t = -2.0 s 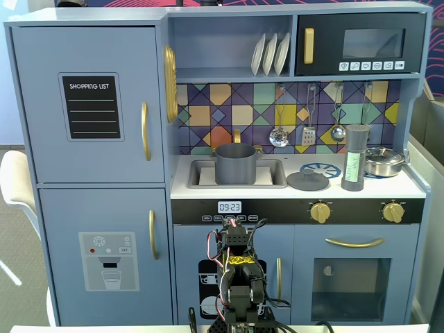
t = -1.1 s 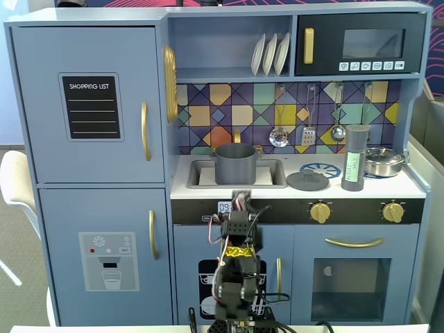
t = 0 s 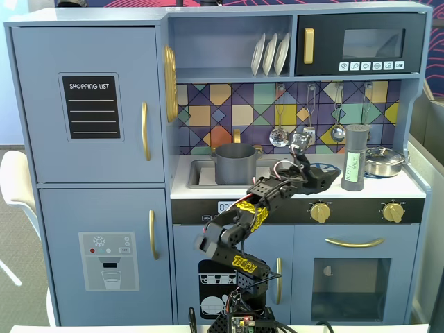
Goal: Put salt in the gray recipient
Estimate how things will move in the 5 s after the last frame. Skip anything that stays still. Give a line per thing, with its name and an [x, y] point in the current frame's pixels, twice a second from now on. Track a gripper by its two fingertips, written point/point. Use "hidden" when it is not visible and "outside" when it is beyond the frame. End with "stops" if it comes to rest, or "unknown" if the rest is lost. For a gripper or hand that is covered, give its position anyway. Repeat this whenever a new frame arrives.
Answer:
gray salt shaker with green label: [354, 157] [354, 157] [354, 157] [355, 157] [355, 157] [355, 147] [287, 122] [229, 114] [219, 118] [219, 122] [219, 127]
black robot gripper: [336, 169]/[341, 171] [341, 154]/[356, 157] [345, 154]/[368, 160] [347, 152]/[370, 157] [348, 151]/[373, 155] [348, 141]/[372, 143] [279, 110]/[296, 123] [229, 100]/[232, 121] [222, 105]/[219, 125] [224, 111]/[217, 129] [226, 117]/[214, 134]

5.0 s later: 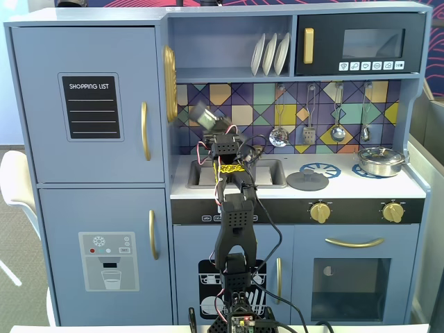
gray salt shaker with green label: [219, 127] [220, 129] [220, 130] [218, 114] [282, 112] [328, 125] [344, 148] [350, 157] [354, 158] stops
black robot gripper: [226, 117]/[214, 134] [227, 120]/[214, 136] [227, 120]/[215, 137] [224, 102]/[215, 122] [277, 105]/[293, 119] [319, 120]/[343, 123] [337, 142]/[361, 144] [343, 149]/[367, 152] [346, 150]/[372, 154] [346, 153]/[371, 158] [317, 162]/[336, 168]

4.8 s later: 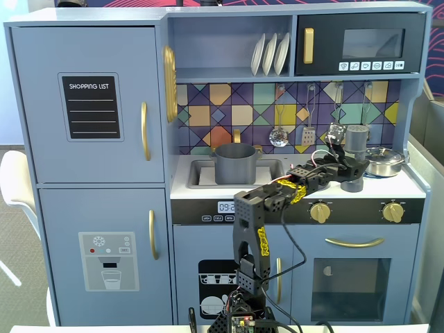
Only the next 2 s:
black robot gripper: [344, 155]/[369, 162] [275, 171]/[285, 177] [239, 228]/[245, 229] [236, 234]/[242, 235] [234, 239]/[239, 239]

